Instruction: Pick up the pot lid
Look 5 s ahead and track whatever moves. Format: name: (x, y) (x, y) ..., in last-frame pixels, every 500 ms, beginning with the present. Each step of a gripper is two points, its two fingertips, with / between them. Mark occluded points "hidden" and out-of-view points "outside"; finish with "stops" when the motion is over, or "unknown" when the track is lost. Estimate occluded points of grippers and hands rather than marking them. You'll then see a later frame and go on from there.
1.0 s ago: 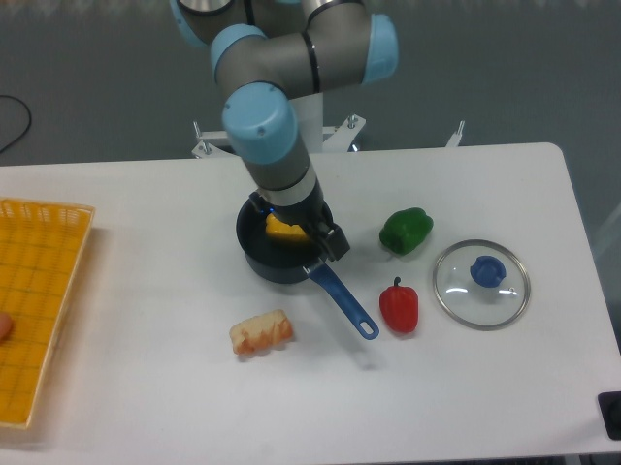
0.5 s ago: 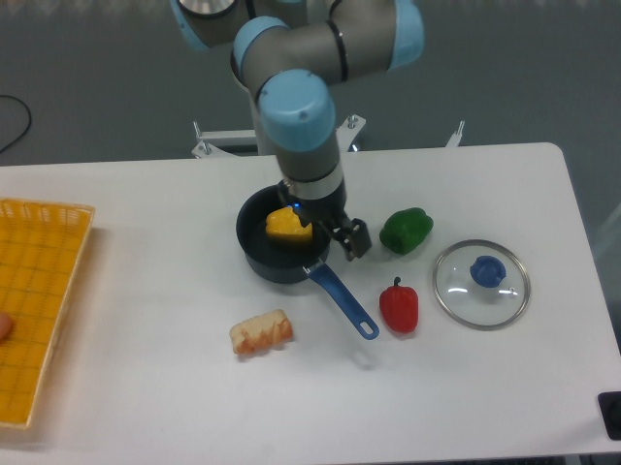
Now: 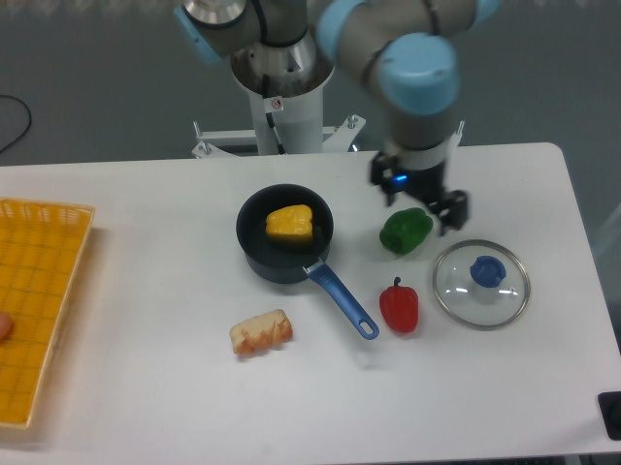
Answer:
gripper: (442, 231)/(393, 205) (509, 221)/(463, 192) (517, 222)/(472, 194) (539, 243)/(493, 217) (545, 270)/(498, 244) (526, 286)/(480, 259) (521, 285)/(476, 258) (514, 288)/(470, 261) (508, 283)/(478, 265) (506, 281)/(484, 268) (513, 278)/(490, 265)

